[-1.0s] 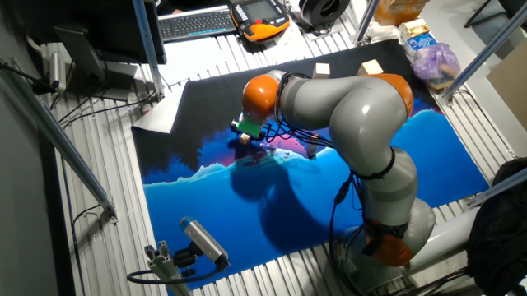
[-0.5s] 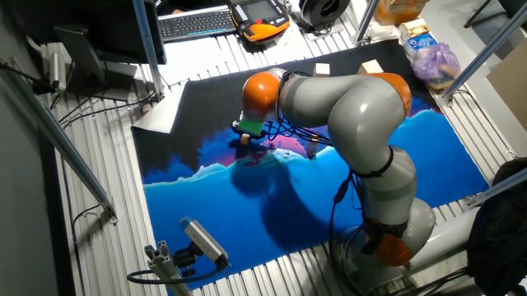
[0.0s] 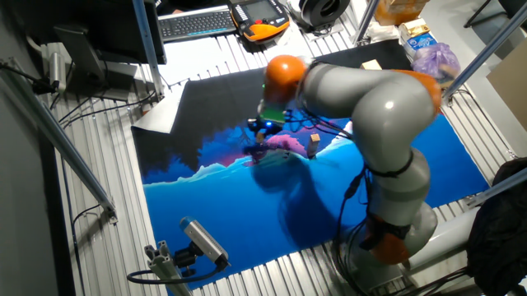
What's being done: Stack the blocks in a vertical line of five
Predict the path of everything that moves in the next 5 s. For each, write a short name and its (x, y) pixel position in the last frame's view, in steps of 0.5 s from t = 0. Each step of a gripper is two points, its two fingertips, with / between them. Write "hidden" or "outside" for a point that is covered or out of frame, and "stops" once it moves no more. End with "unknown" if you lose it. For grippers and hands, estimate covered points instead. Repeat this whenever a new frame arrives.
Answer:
small wooden block: (260, 138) (277, 135) (278, 133) (278, 133) (286, 131) (300, 128) (309, 128) (313, 130) (316, 132) stops
gripper: (254, 134)/(261, 135) (271, 133)/(278, 133) (273, 132)/(280, 131) (273, 132)/(280, 131) (279, 130)/(286, 129) (294, 127)/(301, 125) (308, 126)/(315, 124) (315, 127)/(322, 125) stops

